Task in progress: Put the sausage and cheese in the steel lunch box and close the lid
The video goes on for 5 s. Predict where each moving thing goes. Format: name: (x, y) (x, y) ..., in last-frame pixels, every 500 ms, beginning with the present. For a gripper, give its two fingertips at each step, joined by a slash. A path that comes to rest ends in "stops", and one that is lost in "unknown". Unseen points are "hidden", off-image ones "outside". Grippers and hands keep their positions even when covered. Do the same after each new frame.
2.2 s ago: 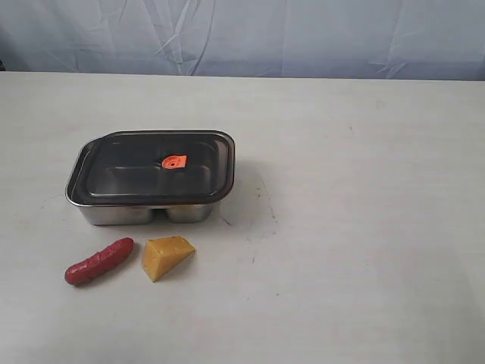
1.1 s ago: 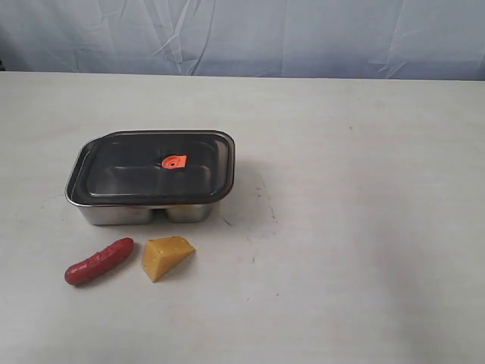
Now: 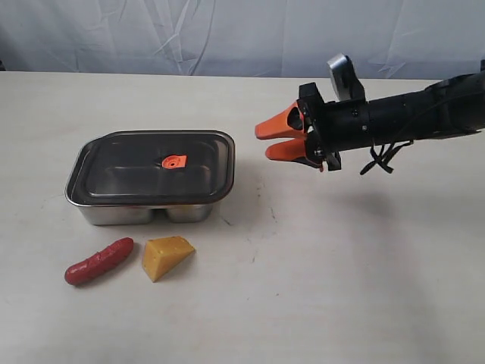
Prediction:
transparent lid with orange valve: (154, 168) (154, 168) (154, 168) (154, 168) (153, 168) (151, 168) (147, 168) (143, 144) (161, 106) (264, 50) (323, 70)
robot's right gripper: (255, 132)/(268, 154) (235, 148)/(249, 169) (214, 160)/(228, 181) (212, 160)/(226, 181) (211, 160)/(224, 181) (210, 163)/(224, 184) (218, 171)/(220, 174) (213, 155)/(215, 159) (222, 109)/(224, 112) (331, 53)/(334, 54) (384, 51)/(388, 47)

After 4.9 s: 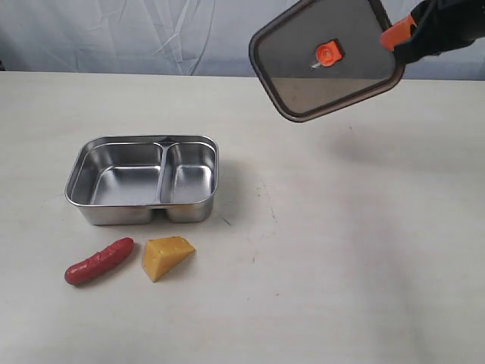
transparent lid with orange valve: (327, 55) (306, 115) (287, 162) (283, 201) (286, 215) (288, 229) (289, 235) stops
robot's left gripper: outside outside outside outside outside outside outside outside (44, 231)/(47, 231) (65, 235)/(88, 247) (87, 253)/(106, 273)
robot's right gripper: (384, 43)/(388, 40) (348, 98)/(350, 92) (313, 176)/(313, 172) (295, 252)/(297, 244) (269, 212)/(272, 204) (255, 168)/(256, 168) (254, 167)/(254, 167) (255, 162)/(255, 161) (270, 166)/(270, 165) stops

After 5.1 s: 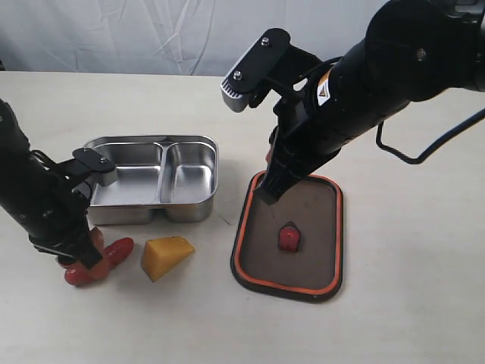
red sausage: (99, 262) (103, 265) (93, 222) (105, 149) (114, 166) (117, 196) (117, 196) (117, 196) (116, 197) (115, 201) (114, 204)
yellow cheese wedge: (167, 257) (167, 257) (167, 257) (167, 257) (167, 257) (167, 257) (167, 257) (166, 258) (169, 254) (177, 243) (184, 223)
robot's left gripper: (89, 257)/(107, 277) (104, 273)/(116, 287) (94, 230)/(109, 243) (106, 150)/(122, 163) (108, 147)/(133, 168) (111, 180)/(140, 197) (144, 221)/(170, 243) (150, 231)/(173, 257) (152, 248)/(175, 272) (164, 263)/(181, 278) (169, 223)/(185, 239)
robot's right gripper: (272, 163)/(273, 163) (274, 163)/(274, 163) (275, 163)/(275, 163) (276, 164)/(276, 164) (277, 165)/(277, 165) (287, 172)/(287, 172) (295, 164)/(295, 163) (295, 164)/(295, 163) (295, 164)/(295, 163) (296, 162)/(296, 162) (315, 143)/(315, 143)

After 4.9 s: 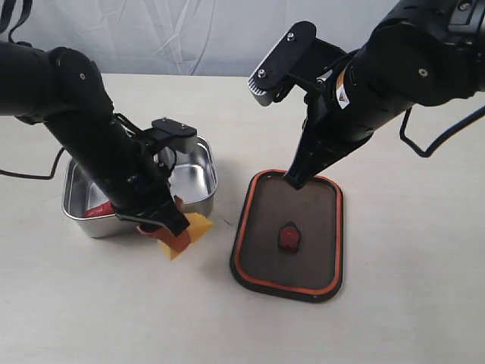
transparent lid with orange valve: (289, 235) (289, 235) (289, 235) (289, 235) (289, 235) (289, 235) (289, 235) (292, 234) (299, 217) (279, 163) (242, 147)
yellow cheese wedge: (183, 234) (186, 179) (186, 156) (183, 181) (182, 191) stops
robot's left gripper: (171, 236)/(188, 251) (175, 155)/(194, 172) (178, 154)/(196, 171) (175, 162)/(198, 184) (182, 158)/(182, 158) (163, 190)/(163, 191) (147, 207)/(147, 208) (142, 201)/(142, 202) (166, 185)/(170, 187) (146, 100)/(166, 95) (138, 106)/(155, 100)
robot's right gripper: (314, 144)/(315, 144) (316, 142)/(316, 142) (318, 144)/(319, 144) (332, 133)/(332, 132) (404, 107)/(404, 107) (354, 152)/(355, 152) (326, 178)/(353, 172) (331, 192)/(340, 190) (348, 164)/(350, 164) (322, 108)/(324, 107) (286, 93)/(287, 93)

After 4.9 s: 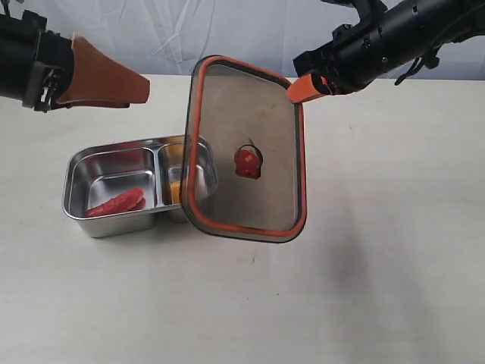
transparent lid with orange valve: (246, 150) (230, 138) (225, 136) (209, 132) (205, 124) (189, 107) (136, 89) (111, 93) (126, 127) (132, 147) (134, 157)
robot's left gripper: (135, 101)/(153, 96) (155, 109)/(170, 97) (189, 118)/(207, 109) (208, 120)/(215, 118) (204, 119)/(211, 118) (194, 100)/(201, 101) (133, 61)/(141, 67) (122, 77)/(126, 89) (144, 126)/(146, 138) (146, 142)/(147, 153) (148, 165)/(150, 176)
robot's right gripper: (291, 96)/(293, 96) (279, 87)/(280, 87) (277, 86)/(279, 86) (266, 81)/(267, 81) (261, 83)/(274, 84) (268, 81)/(291, 80) (312, 63)/(341, 57) stops

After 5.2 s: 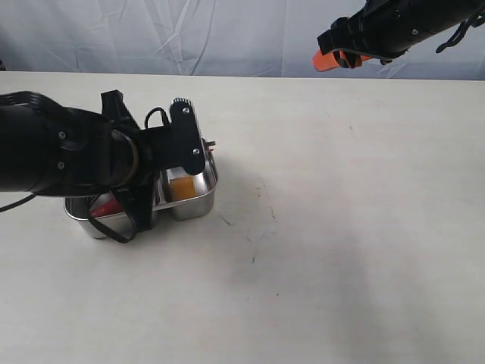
transparent lid with orange valve: (134, 159) (137, 172) (140, 180) (141, 180) (141, 180) (141, 179) (141, 179) (139, 180) (134, 181) (129, 183) (128, 183)
steel two-compartment lunch box: (140, 185) (140, 185) (140, 185) (140, 186) (140, 186) (140, 187) (140, 187) (138, 189) (134, 194) (130, 196) (127, 197)
red sausage: (114, 204) (114, 204) (114, 204) (114, 204) (114, 204) (114, 205) (114, 206) (113, 208) (108, 213) (103, 216) (101, 217)
yellow cheese wedge: (182, 189) (182, 189) (182, 190) (182, 191) (182, 192) (182, 194) (182, 195) (180, 197) (177, 202) (173, 206) (171, 207)
robot's left gripper: (151, 170)/(154, 181) (155, 177)/(162, 201) (155, 187)/(165, 216) (158, 187)/(167, 217) (158, 184)/(170, 221) (155, 183)/(167, 221) (154, 183)/(166, 221) (154, 183)/(166, 222) (149, 184)/(161, 222) (141, 183)/(155, 222) (133, 182)/(148, 221)
robot's right gripper: (314, 64)/(344, 58) (314, 67)/(343, 61) (313, 72)/(342, 66) (297, 71)/(326, 71) (265, 102)/(289, 110) (222, 131)/(245, 142) (204, 149)/(228, 163) (199, 153)/(221, 170) (182, 162)/(206, 177) (182, 173)/(204, 184) (185, 170)/(199, 178)

